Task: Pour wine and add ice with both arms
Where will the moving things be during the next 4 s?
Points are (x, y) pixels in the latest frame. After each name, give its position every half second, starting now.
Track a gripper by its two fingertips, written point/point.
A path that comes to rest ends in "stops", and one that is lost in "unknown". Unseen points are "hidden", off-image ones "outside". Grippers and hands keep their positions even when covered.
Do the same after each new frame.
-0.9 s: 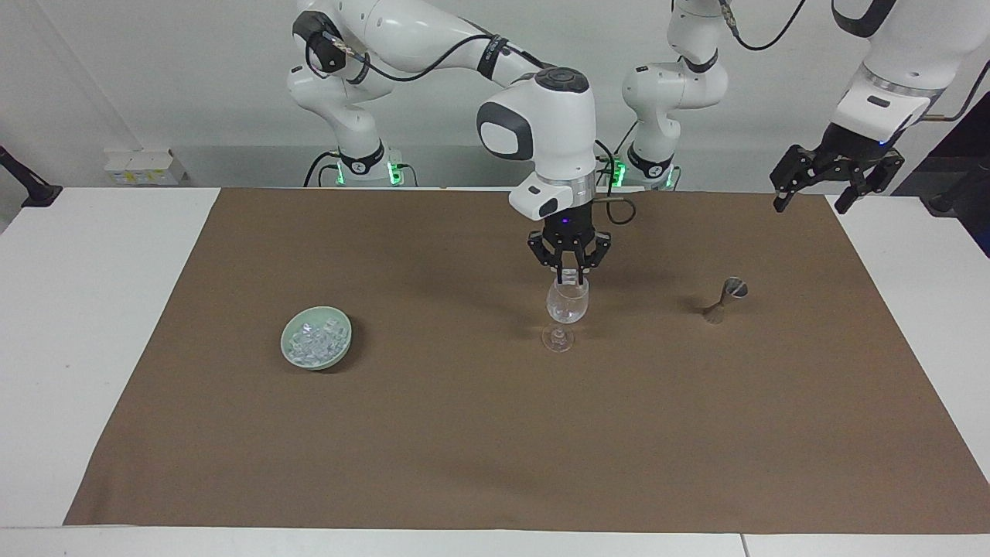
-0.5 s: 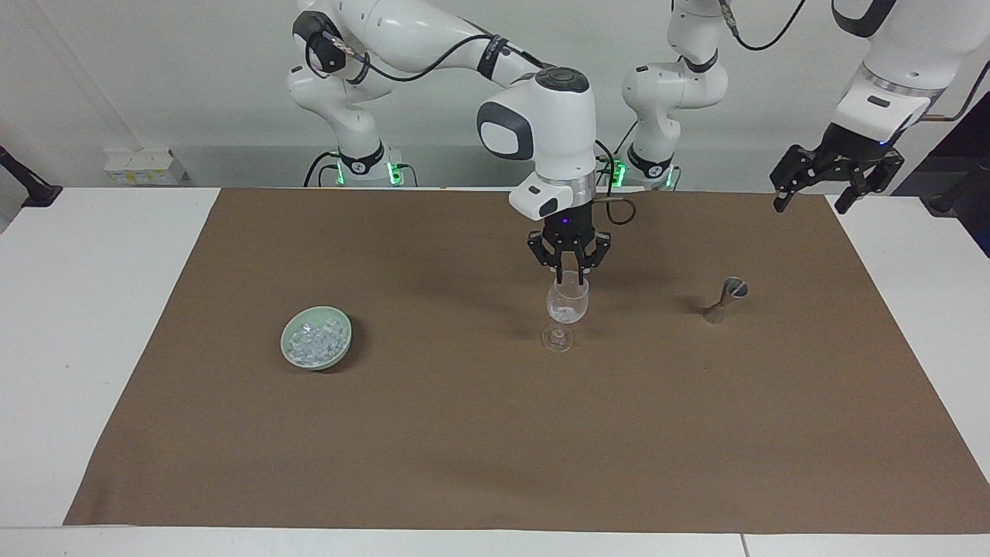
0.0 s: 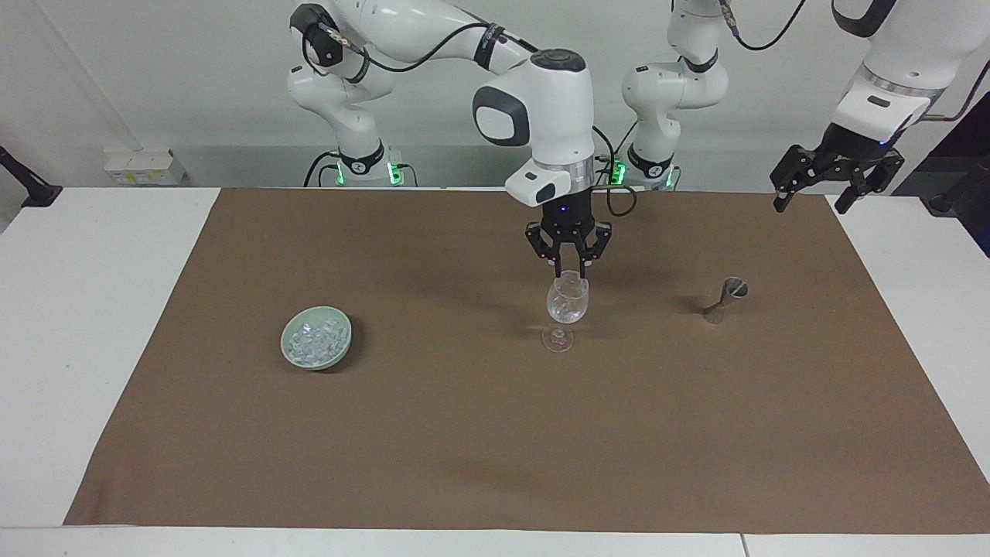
robot's right gripper: (560, 276)/(582, 277) (517, 248)/(545, 251) (447, 240)/(478, 245) (364, 188)/(422, 197) (308, 181)/(367, 186) (272, 186)/(332, 190) (262, 189)/(321, 189) (253, 201)/(308, 205) (257, 205)/(310, 210)

